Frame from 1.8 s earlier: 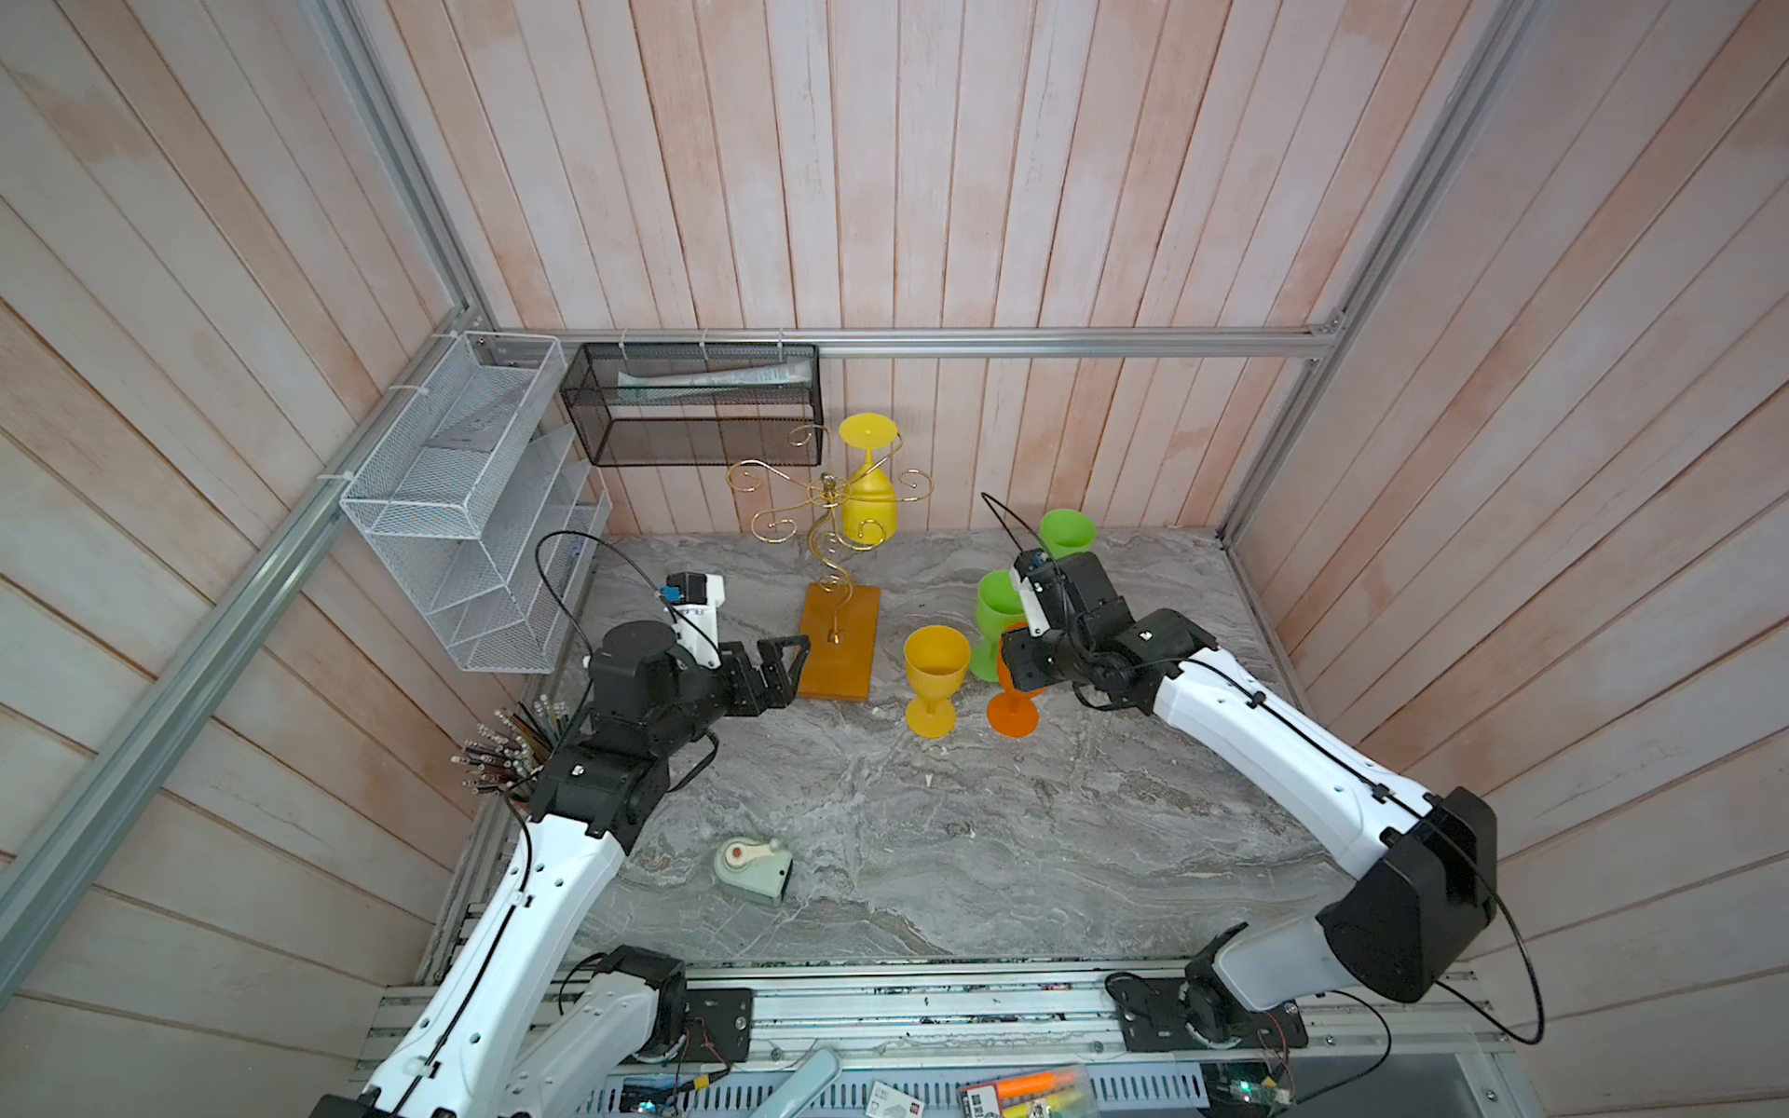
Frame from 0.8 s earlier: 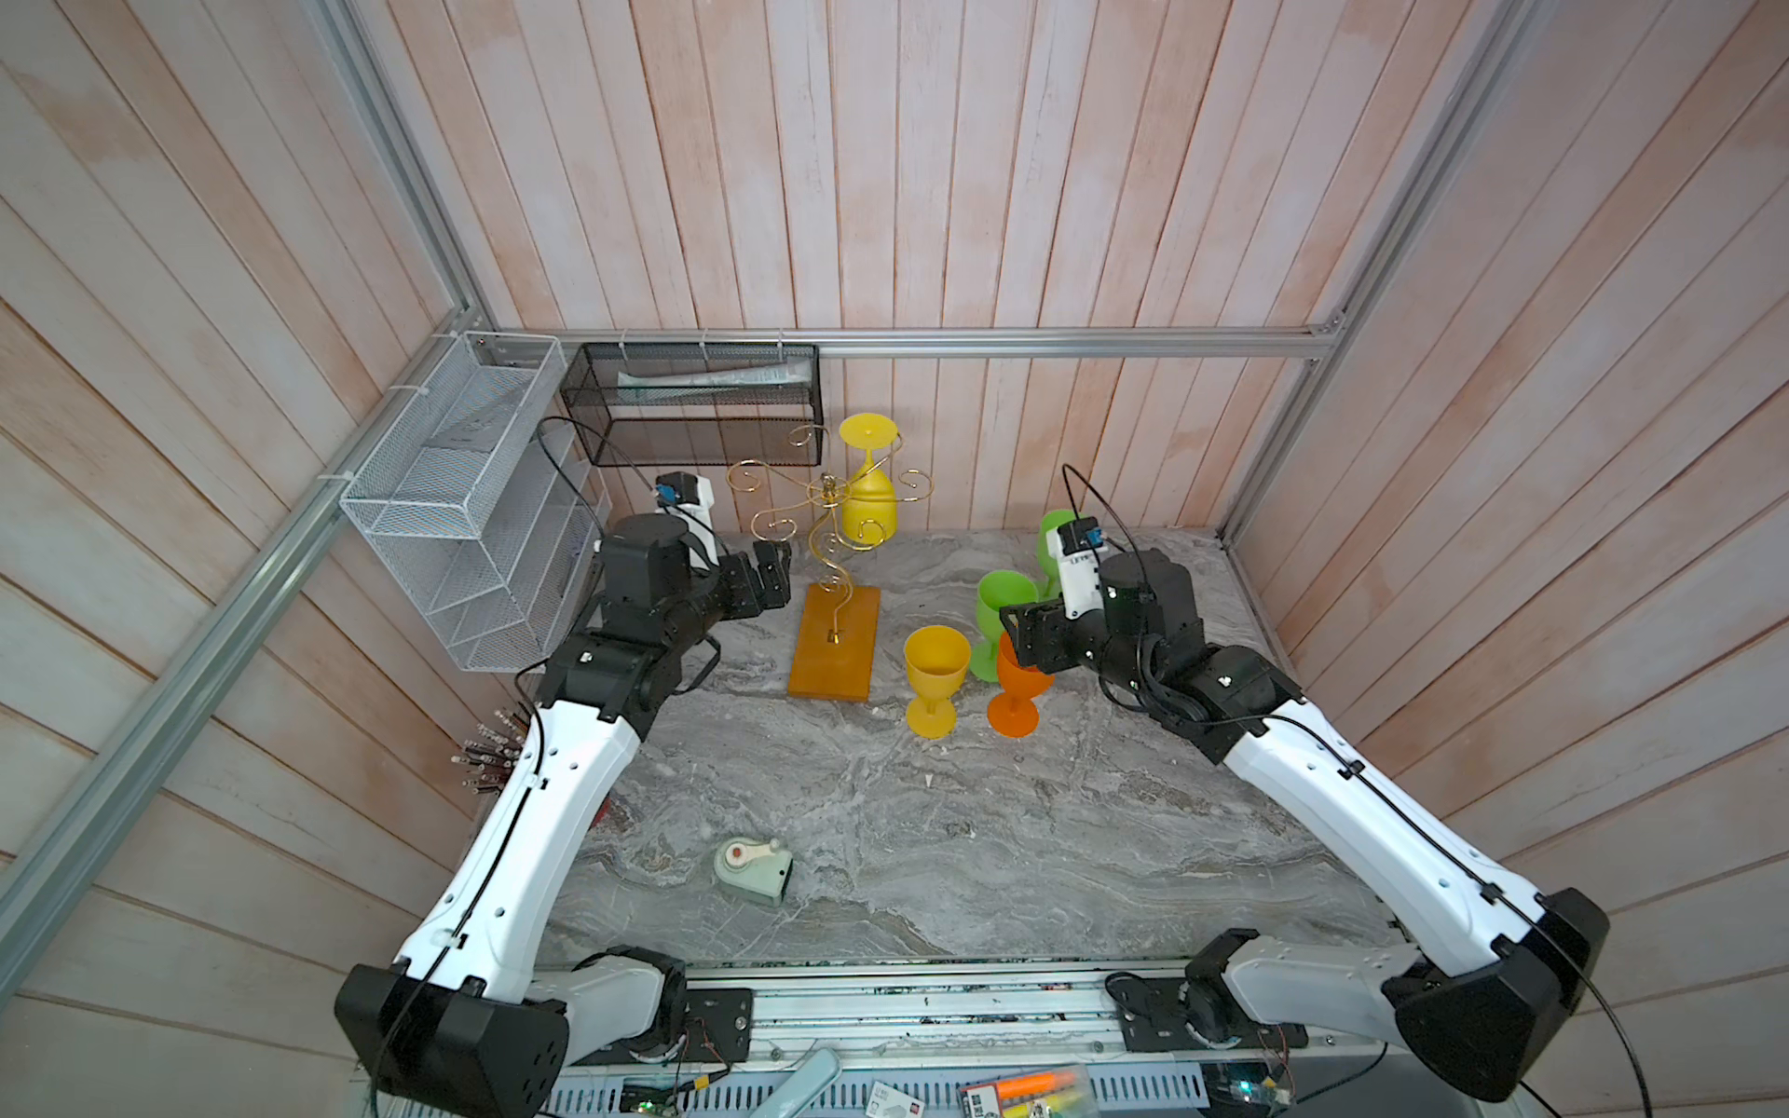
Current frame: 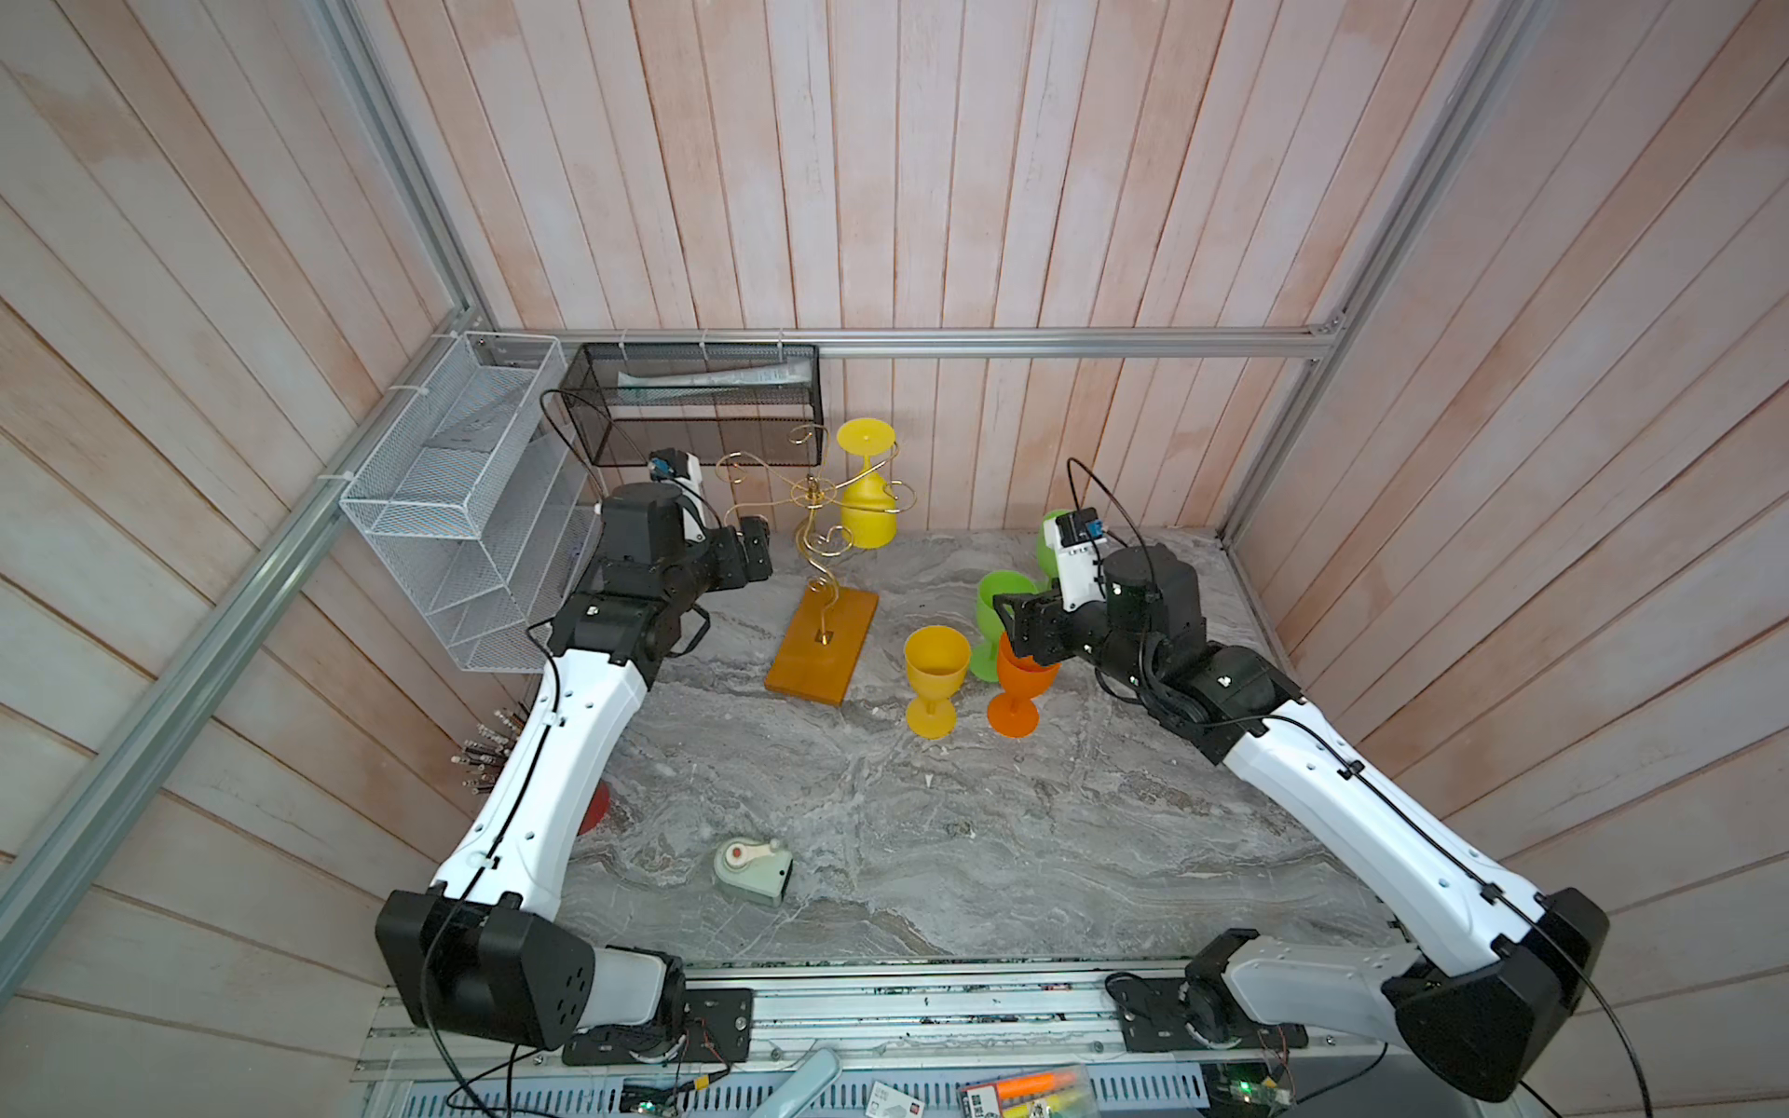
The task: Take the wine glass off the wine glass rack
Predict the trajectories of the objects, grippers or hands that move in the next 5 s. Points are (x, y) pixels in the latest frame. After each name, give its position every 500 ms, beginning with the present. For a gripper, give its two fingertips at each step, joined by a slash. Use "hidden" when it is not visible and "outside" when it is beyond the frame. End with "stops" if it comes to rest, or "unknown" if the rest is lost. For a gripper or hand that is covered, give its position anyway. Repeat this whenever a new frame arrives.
robot's left gripper: (691, 539)/(765, 528) (676, 518)/(748, 505) (683, 497)/(753, 484) (685, 476)/(753, 463) (659, 476)/(729, 462) (660, 516)/(729, 500) (688, 554)/(749, 535) (692, 559)/(753, 540) (690, 559)/(750, 540) (684, 559)/(744, 539) (680, 549)/(739, 528)
robot's right gripper: (996, 600)/(1049, 586) (996, 598)/(1049, 584) (998, 597)/(1051, 583) (981, 585)/(1031, 571) (947, 519)/(988, 517) (953, 463)/(972, 479) (931, 449)/(943, 467) (888, 446)/(894, 464) (874, 439)/(876, 451) (876, 447)/(876, 449) (898, 458)/(898, 459)

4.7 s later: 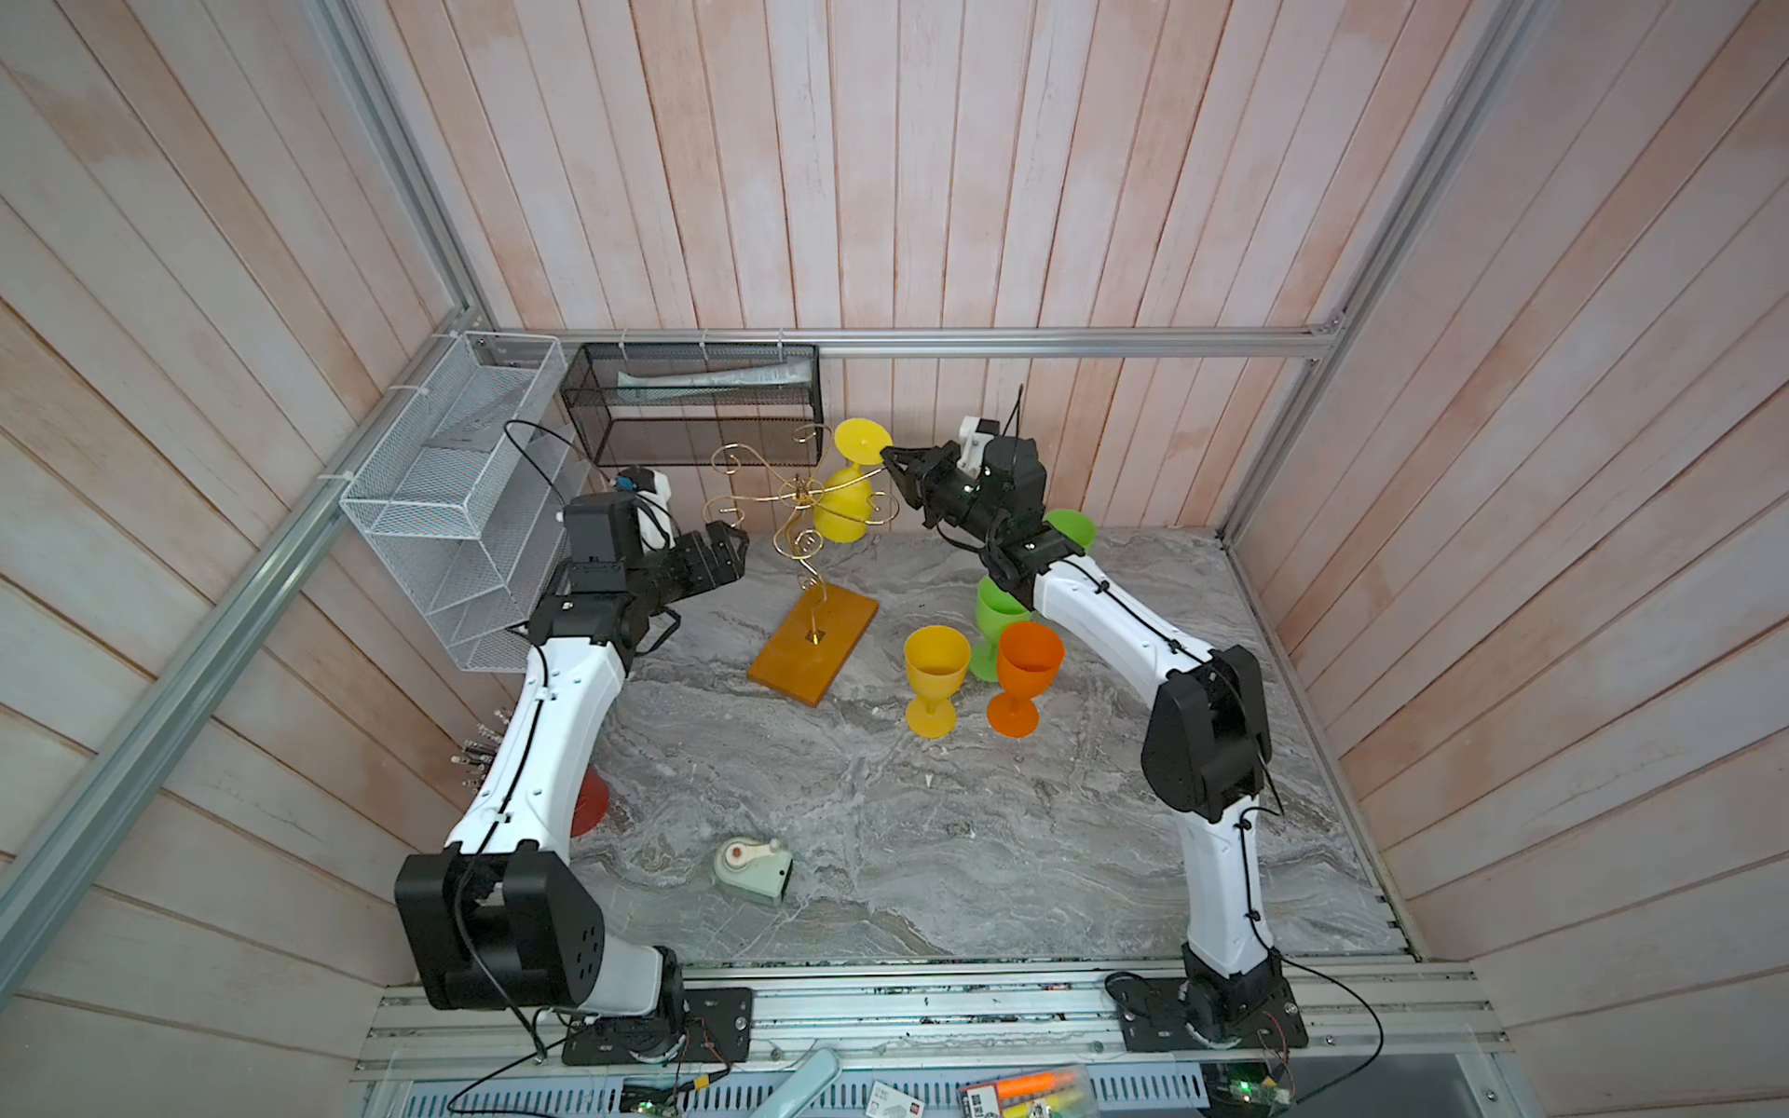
yellow wine glass: (850, 484) (876, 488) (882, 489) (895, 497) stops
robot's left gripper: (684, 558)/(744, 538) (678, 541)/(736, 520) (665, 524)/(723, 501) (668, 512)/(726, 488) (684, 490)/(737, 466) (685, 487)/(736, 461) (689, 502)/(739, 476) (692, 514)/(742, 487) (693, 518)/(742, 491) (706, 527)/(763, 516) (707, 556)/(767, 556)
robot's right gripper: (882, 451)/(883, 453) (905, 464)/(906, 465) (909, 467)/(909, 469) (914, 469)/(916, 474) (907, 458)/(914, 475) (907, 450)/(919, 476) (913, 445)/(927, 475) (921, 441)/(935, 473) (958, 444)/(973, 472) (970, 424)/(981, 446) (946, 434)/(956, 450)

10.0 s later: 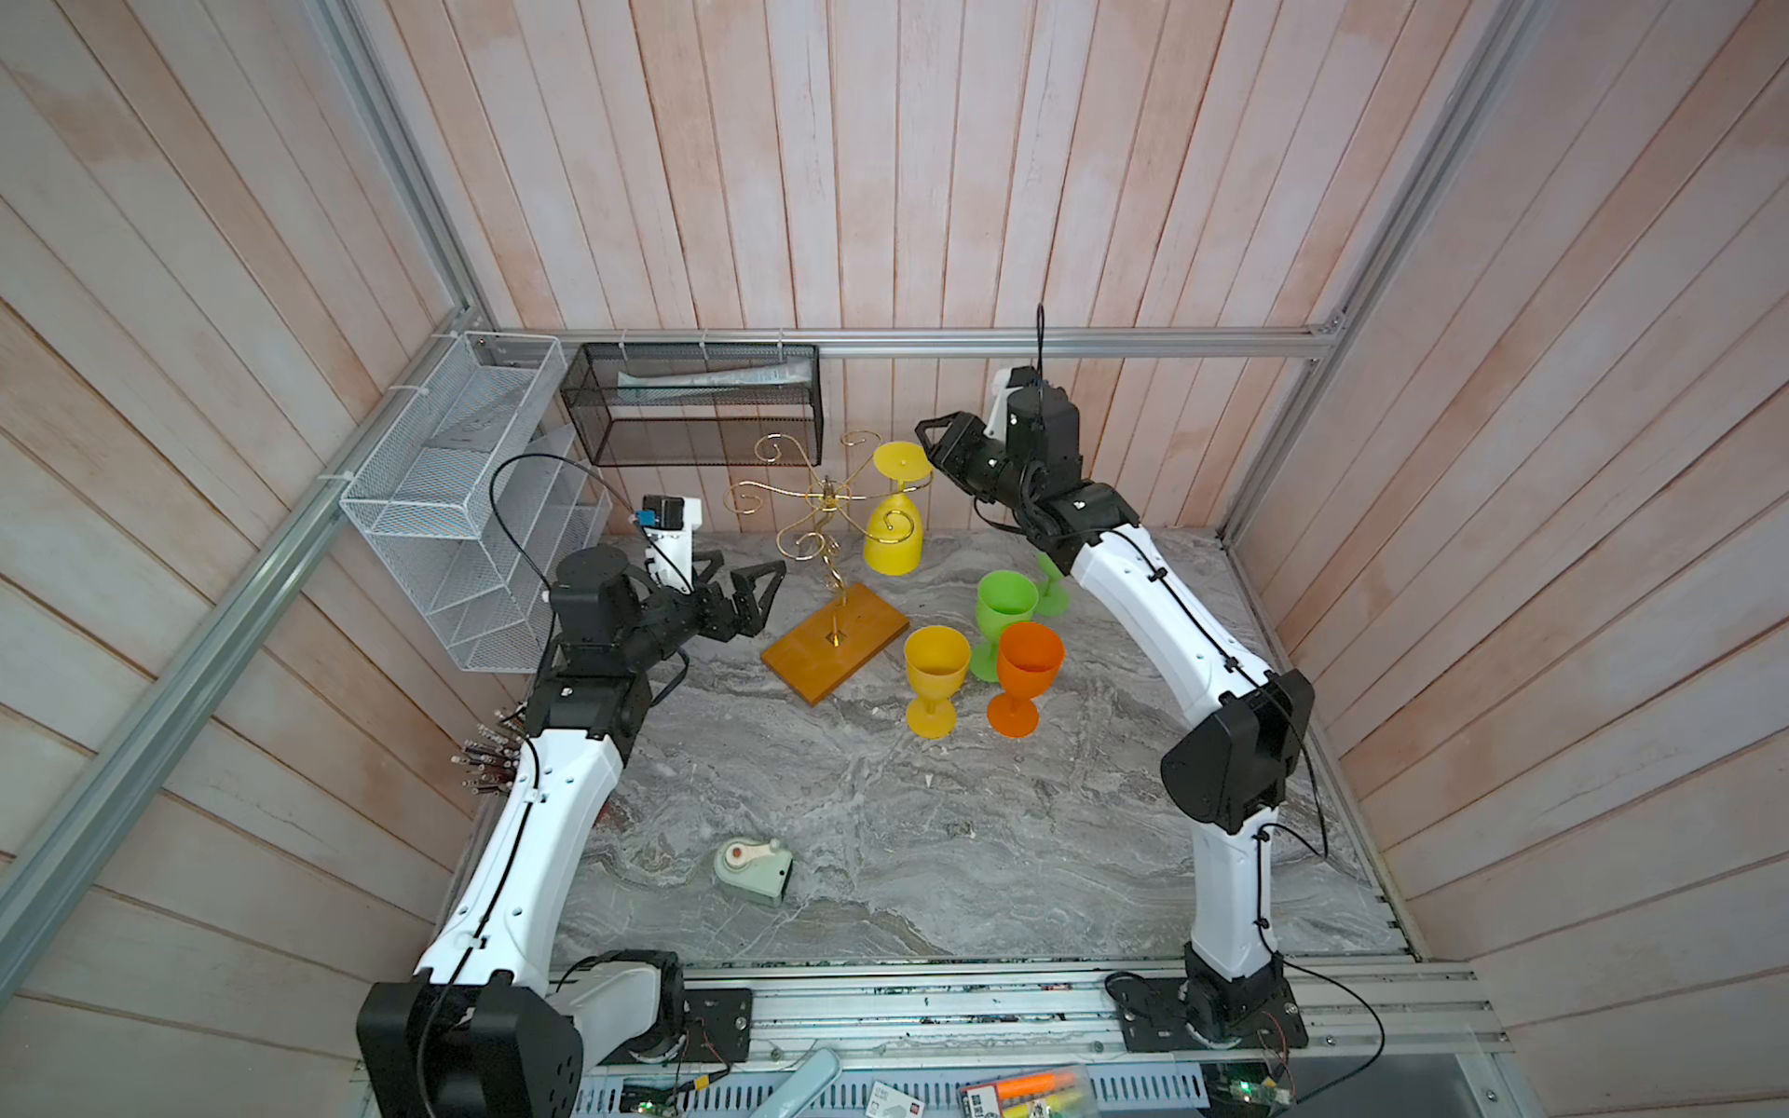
yellow wine glass: (894, 509) (897, 509) (897, 509) (897, 508) (907, 503) (916, 499) (920, 496) (920, 496) (920, 492) (929, 499) (936, 506)
robot's right gripper: (916, 427)/(933, 442) (909, 437)/(926, 452) (905, 440)/(921, 453) (906, 437)/(922, 450) (904, 430)/(921, 443) (902, 443)/(912, 451) (910, 449)/(910, 450) (910, 453)/(911, 453) (913, 447)/(913, 448) (925, 454)/(926, 454) (935, 461)/(936, 462)

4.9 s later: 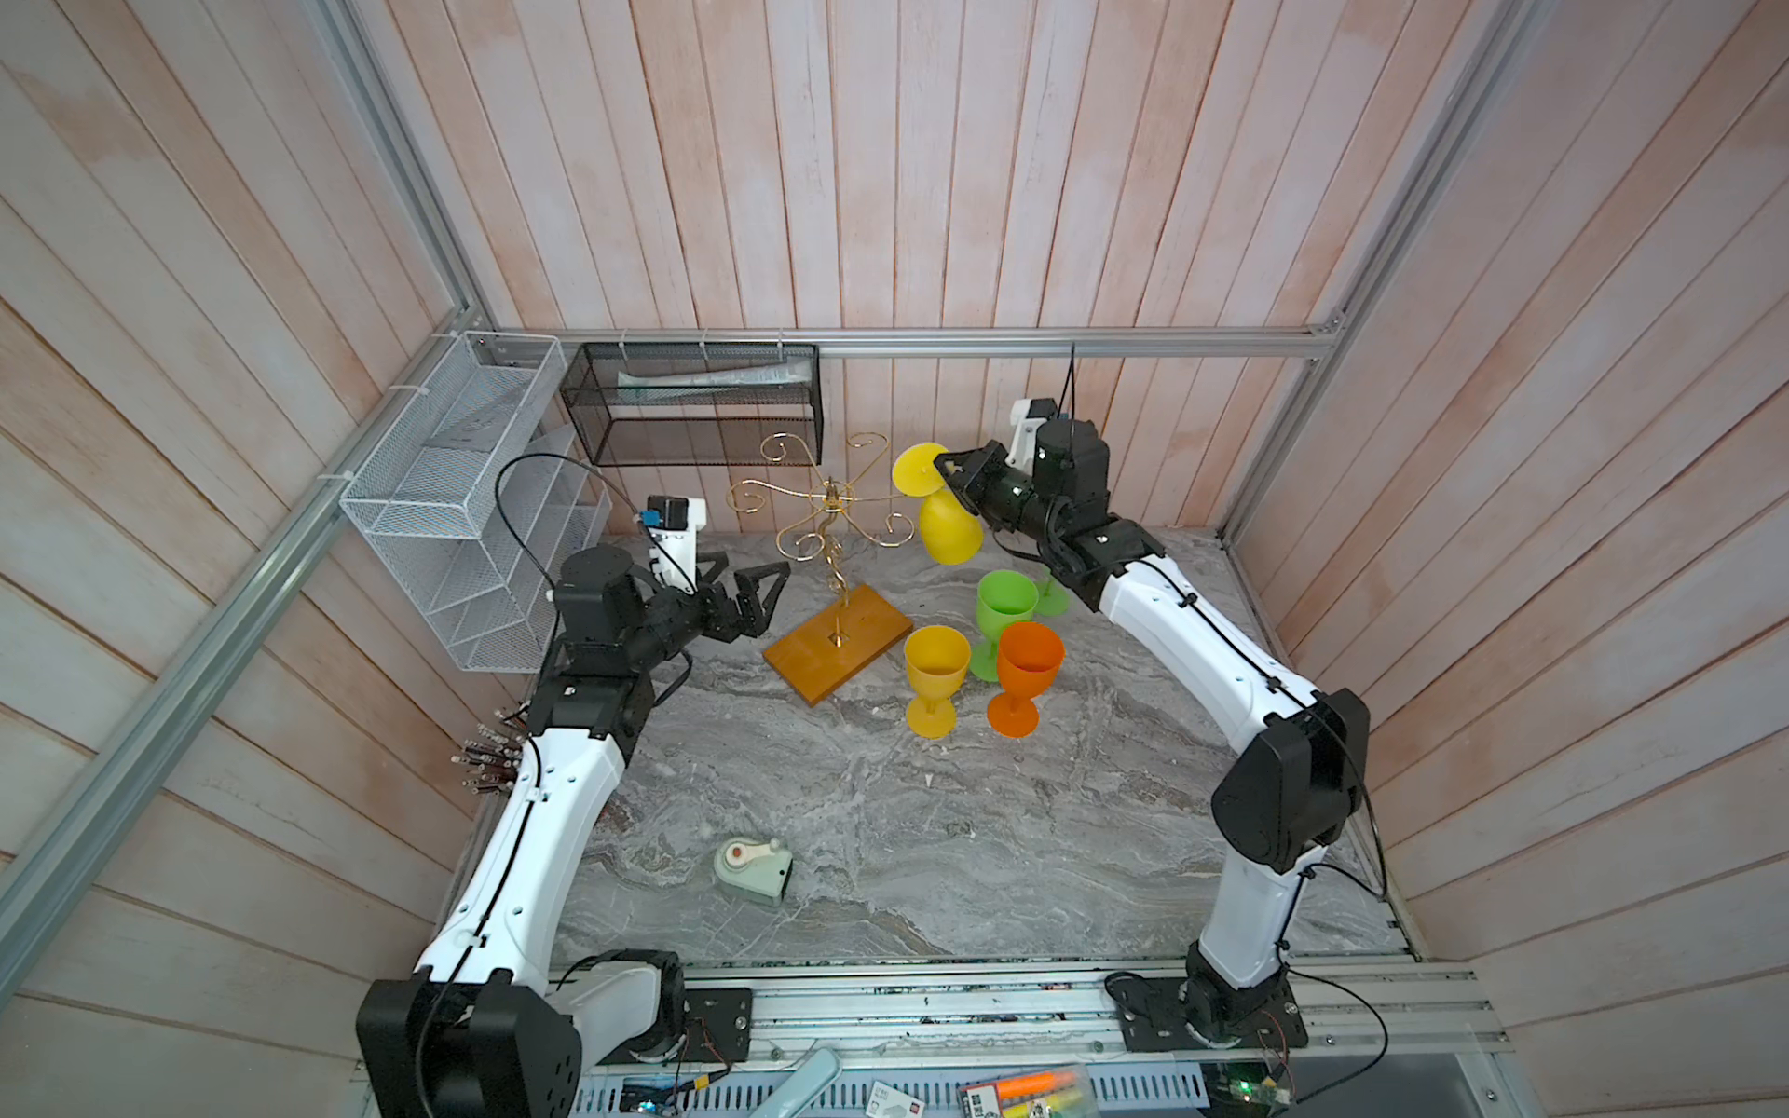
yellow wine glass: (939, 506) (922, 506) (903, 489) (921, 472) (990, 466) (1043, 471) (959, 579) (912, 605) (886, 613) stops
robot's left gripper: (728, 557)/(787, 568) (729, 558)/(788, 569) (729, 559)/(788, 570) (729, 559)/(788, 570) (727, 558)/(787, 568) (703, 538)/(768, 541) (693, 606)/(746, 572) (749, 666)/(770, 612) (790, 699)/(802, 649) (809, 705)/(818, 660) (824, 696)/(829, 672)
robot's right gripper: (935, 460)/(936, 460) (918, 459)/(918, 460) (900, 442)/(900, 442) (918, 421)/(919, 422) (991, 425)/(992, 426) (1047, 446)/(1048, 446) (908, 611)/(909, 610) (837, 693)/(839, 692) (830, 689)/(831, 687) (816, 693)/(817, 692) (817, 694)/(817, 693)

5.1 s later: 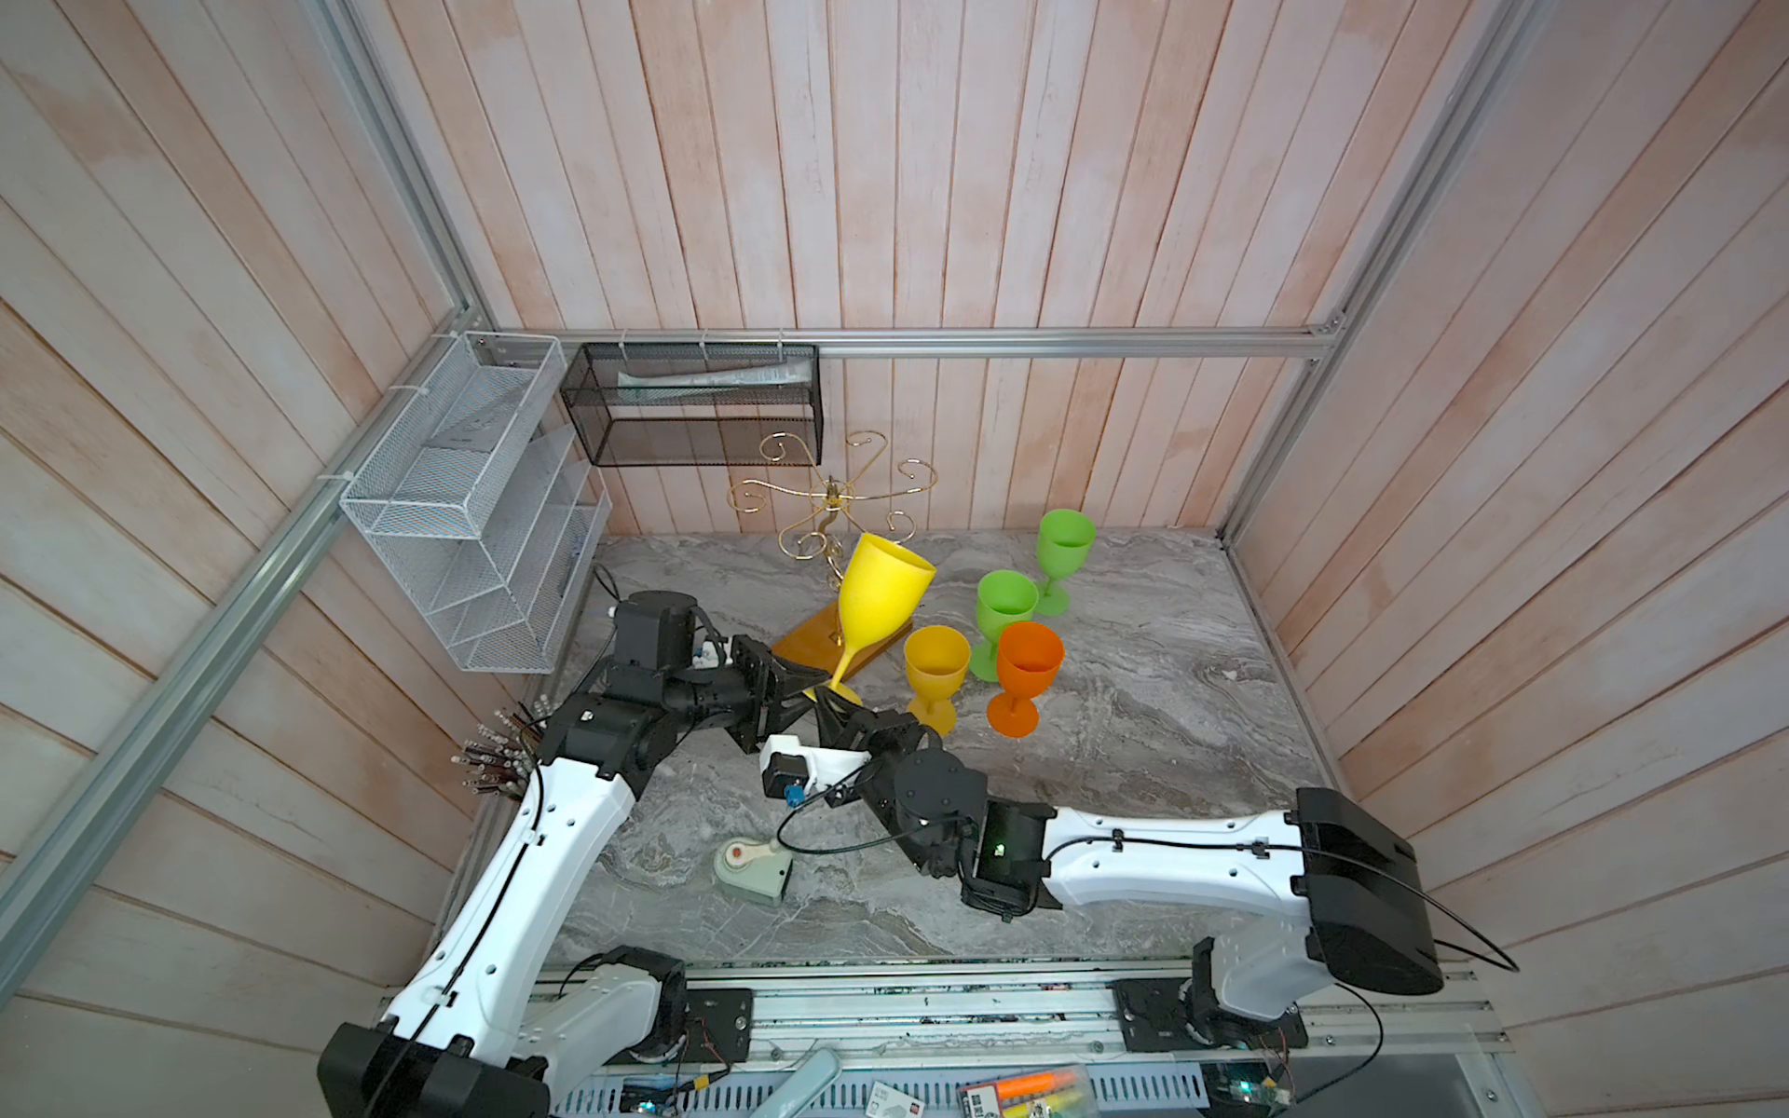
yellow wine glass: (872, 607) (869, 602) (867, 597) (865, 600) (860, 614) (858, 623) (857, 633) (874, 649) (892, 666) (902, 697) (910, 731)
robot's left gripper: (827, 692)/(830, 676) (827, 675)/(828, 672) (829, 671)/(829, 669) (826, 665)/(826, 662) (813, 680)/(814, 677) (811, 680)/(812, 679) (814, 668)/(815, 667) (801, 670)/(809, 659) (776, 687)/(805, 649) stops
robot's right gripper: (816, 694)/(817, 693) (818, 686)/(821, 680) (816, 696)/(833, 665) (828, 719)/(861, 665) (871, 678)/(910, 630) (888, 626)/(919, 589) (864, 646)/(880, 625) (858, 640)/(859, 639) (882, 667)/(883, 666) (897, 711)/(897, 710) (886, 738)/(887, 737)

